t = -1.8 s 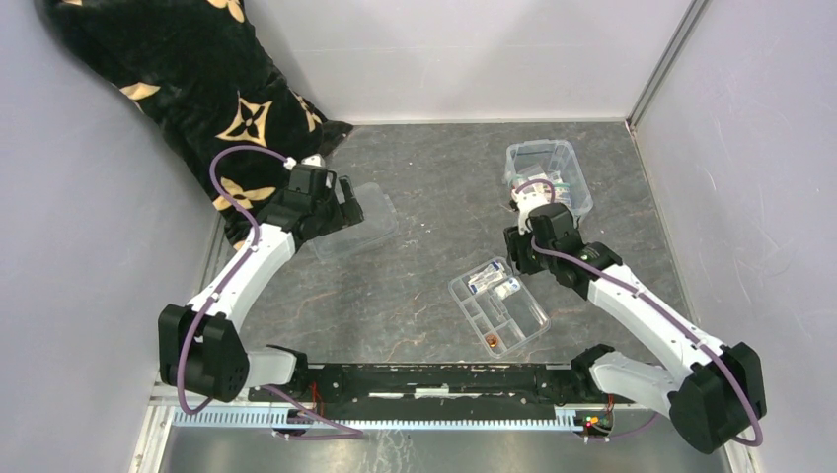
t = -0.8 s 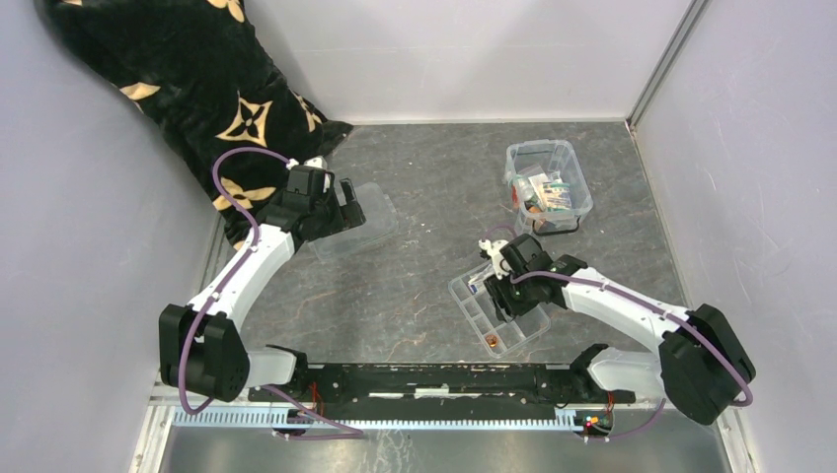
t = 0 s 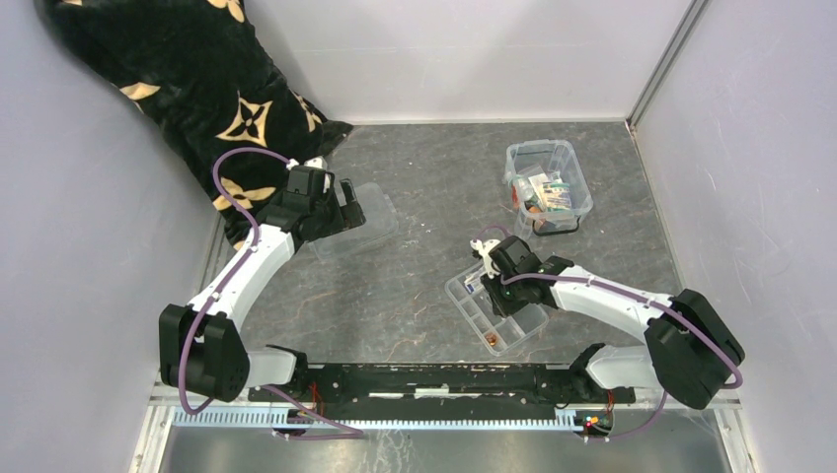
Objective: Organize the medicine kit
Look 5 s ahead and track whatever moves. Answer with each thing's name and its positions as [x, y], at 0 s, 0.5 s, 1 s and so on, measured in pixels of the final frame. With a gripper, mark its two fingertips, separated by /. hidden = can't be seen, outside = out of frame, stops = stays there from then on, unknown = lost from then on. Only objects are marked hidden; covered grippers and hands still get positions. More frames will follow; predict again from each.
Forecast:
clear divided organizer tray: [496, 307] [480, 265] [478, 201] [522, 159] [556, 157] [554, 167] [549, 181] [543, 186] [528, 203] [521, 214] [519, 218]
clear medicine box: [547, 186] [547, 186] [547, 186] [547, 186] [547, 186] [547, 186] [546, 187] [542, 193] [527, 209] [520, 220] [518, 223]
robot's right gripper: [496, 310]/[500, 307] [482, 276]/[487, 273] [478, 205]/[483, 203] [516, 161]/[521, 160] [555, 161]/[560, 160] [553, 172]/[558, 171] [547, 186]/[552, 185] [541, 193]/[545, 192] [517, 214]/[522, 213] [519, 220]/[530, 216] [522, 220]/[531, 217]

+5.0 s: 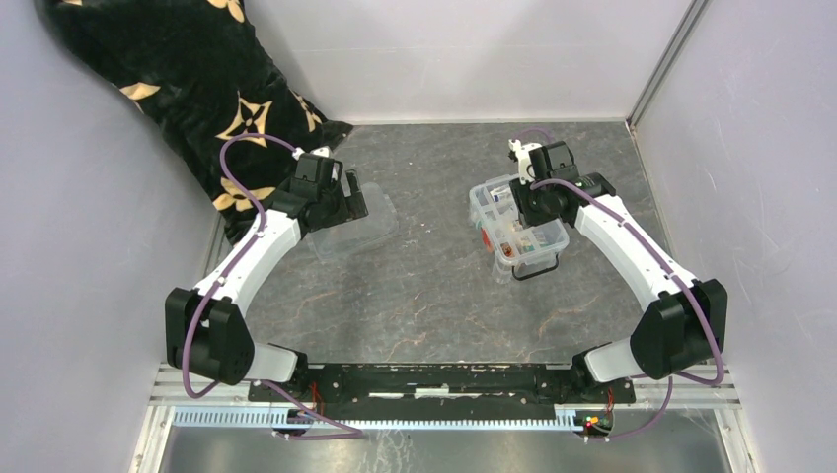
clear lid with black handle: [351, 222] [351, 222] [351, 222] [351, 222] [351, 222] [351, 222] [404, 223] [417, 223] [417, 223] [417, 223] [412, 235]
robot's left gripper: [331, 220]/[365, 210] [331, 223]/[365, 213] [328, 221]/[362, 211] [327, 222]/[357, 208] [297, 221]/[325, 202] [303, 219]/[329, 202] [366, 212]/[393, 206] [331, 202]/[362, 191] [322, 238]/[354, 226] [318, 251]/[350, 239] [318, 251]/[350, 239]
robot's right gripper: [522, 220]/[532, 216] [523, 226]/[527, 225] [524, 213]/[532, 210] [524, 214]/[533, 210] [485, 228]/[498, 221] [473, 233]/[487, 224] [473, 238]/[487, 229] [452, 233]/[465, 224] [425, 184]/[442, 177] [432, 176]/[445, 173] [438, 188]/[446, 185]

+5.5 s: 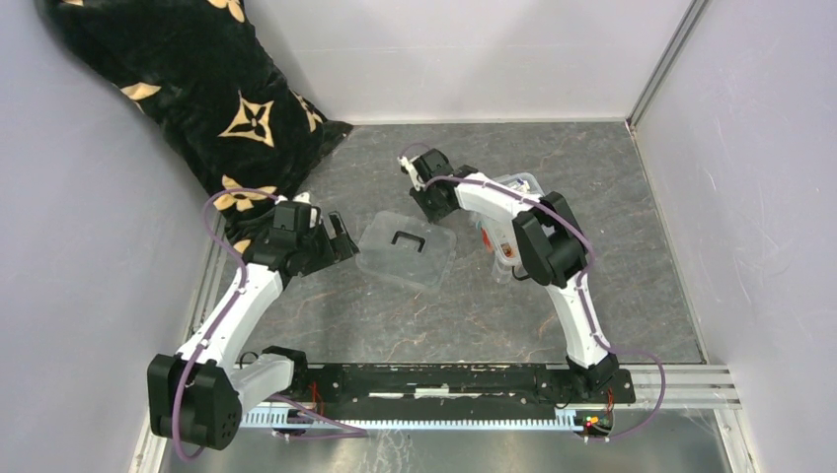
clear lid with black handle: [405, 251] [396, 272] [397, 281] [405, 282] [408, 282] [409, 281] [410, 281] [411, 281] [402, 287] stops
robot's left gripper: [326, 262]/[357, 250] [343, 276]/[372, 265] [360, 280]/[382, 272] [366, 277]/[386, 271] [365, 277]/[386, 271] [366, 278]/[387, 271] [365, 274]/[386, 268] [363, 264]/[386, 258] [361, 265]/[384, 258] [358, 277]/[379, 270] [357, 288]/[376, 283]
robot's right gripper: [432, 219]/[436, 217] [444, 274]/[448, 270] [438, 270]/[453, 260] [425, 270]/[448, 257] [414, 269]/[438, 257] [415, 268]/[435, 258] [417, 267]/[434, 258] [418, 266]/[434, 258] [424, 258]/[434, 253] [408, 271]/[418, 265] [401, 282]/[412, 275]

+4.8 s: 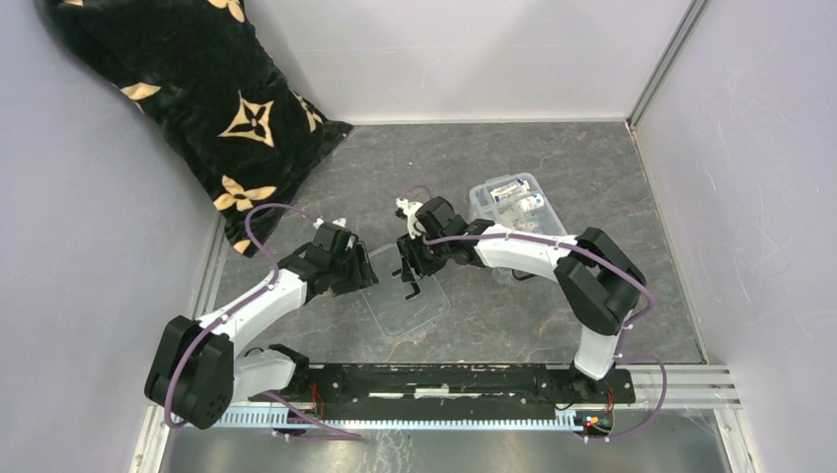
clear lid with black handle: [403, 287] [402, 288] [402, 289] [402, 288] [404, 288] [404, 289] [404, 291] [397, 290] [389, 287] [383, 289] [381, 293]
robot's right gripper: [403, 278]/[414, 271] [397, 281]/[408, 274] [390, 285]/[399, 279] [414, 265]/[430, 256] [424, 280]/[446, 269] [412, 283]/[432, 275] [414, 283]/[432, 278] [411, 281]/[426, 282] [405, 270]/[417, 275] [381, 257]/[391, 260] [386, 256]/[402, 255]

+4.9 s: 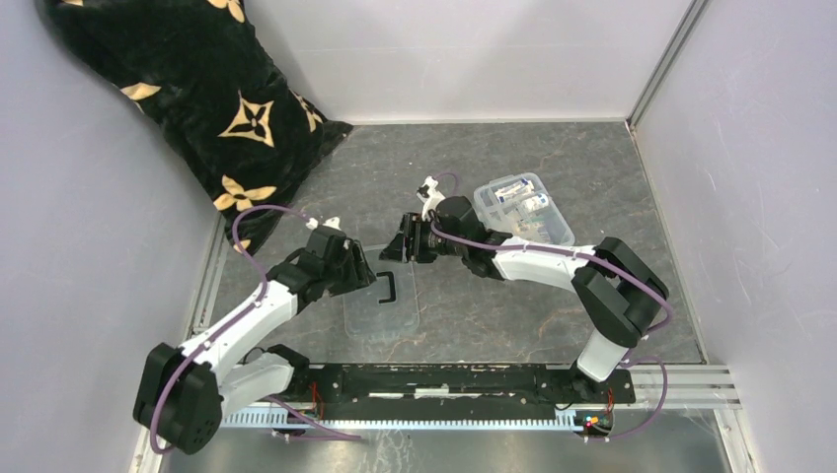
robot's left gripper: [354, 283]/[374, 277] [342, 294]/[366, 284] [348, 303]/[369, 294] [351, 301]/[370, 293] [347, 301]/[366, 293] [344, 302]/[363, 294] [339, 302]/[359, 293] [348, 291]/[367, 283] [342, 291]/[363, 281] [331, 295]/[360, 278] [341, 299]/[366, 284]
robot's right gripper: [382, 255]/[396, 255] [402, 278]/[427, 275] [400, 281]/[423, 284] [398, 277]/[415, 283] [397, 276]/[412, 283] [396, 276]/[409, 281] [390, 266]/[400, 270] [374, 265]/[382, 267] [372, 274]/[386, 272] [387, 271]/[413, 260] [401, 274]/[427, 265]

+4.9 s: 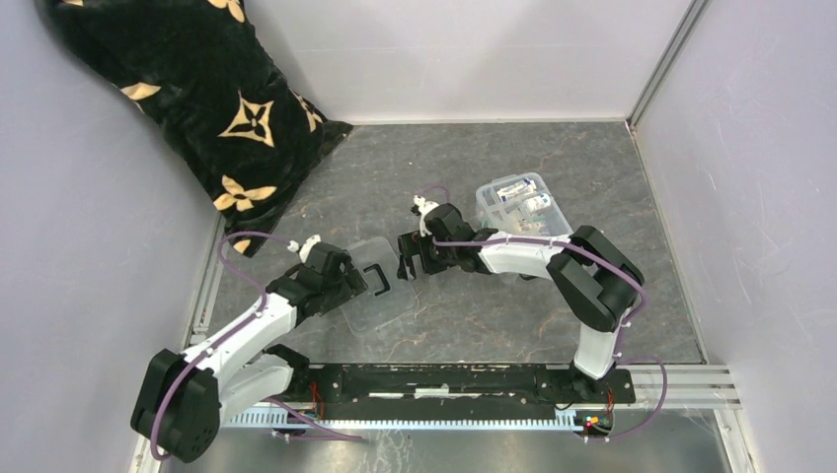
clear divided organizer tray: [526, 218] [526, 218] [528, 218] [532, 217] [536, 215] [543, 214] [550, 213] stops
clear medicine box: [524, 222] [525, 222] [527, 222] [531, 221] [535, 219] [542, 218] [549, 217] stops
clear lid with black handle: [373, 285] [385, 281] [395, 278] [398, 276] [401, 274] [408, 270] [416, 267] [413, 268] [408, 270] [403, 268] [398, 265]
robot's left gripper: [338, 300]/[364, 284] [359, 284]/[381, 273] [359, 281]/[384, 268] [361, 279]/[383, 267] [370, 272]/[392, 262] [380, 276]/[401, 267] [380, 277]/[401, 267] [375, 279]/[395, 270] [372, 282]/[390, 273] [370, 280]/[386, 272] [366, 276]/[383, 268]
robot's right gripper: [399, 275]/[426, 265] [408, 278]/[431, 275] [409, 281]/[428, 285] [411, 282]/[429, 288] [420, 278]/[439, 282] [438, 261]/[461, 263] [455, 253]/[480, 255] [430, 268]/[454, 267] [426, 267]/[446, 273] [421, 269]/[438, 278] [418, 262]/[430, 272]

